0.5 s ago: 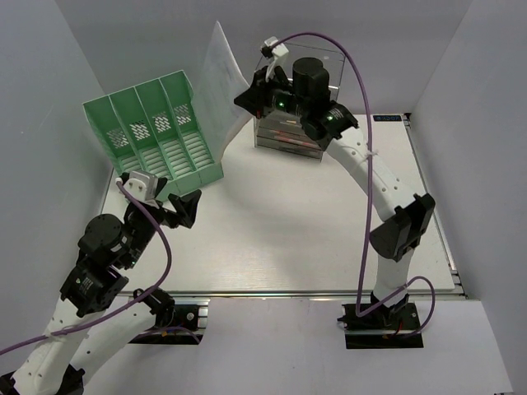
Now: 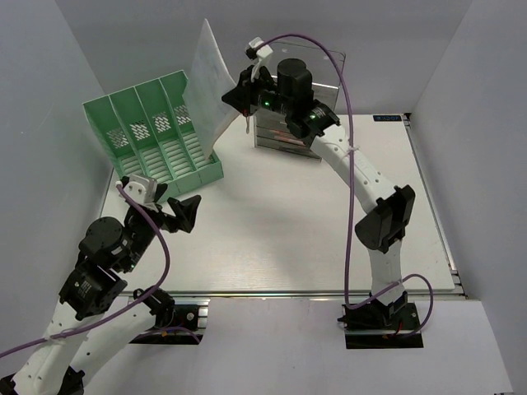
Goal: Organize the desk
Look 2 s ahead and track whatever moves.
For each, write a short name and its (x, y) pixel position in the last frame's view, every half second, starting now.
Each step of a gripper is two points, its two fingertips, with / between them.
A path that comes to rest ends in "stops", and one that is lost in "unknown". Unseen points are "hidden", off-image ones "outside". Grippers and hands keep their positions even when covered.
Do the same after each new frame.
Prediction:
translucent document pouch: (210, 91) (206, 103) (199, 111) stops
robot's left gripper: (168, 184)/(199, 194) (168, 187)/(199, 197) (169, 189)/(199, 199) (172, 191)/(202, 203) (194, 202)/(219, 216)
robot's right gripper: (223, 97)/(223, 97) (217, 110)/(217, 110) (213, 117)/(213, 117) (209, 136)/(223, 116) (280, 175)/(300, 154)

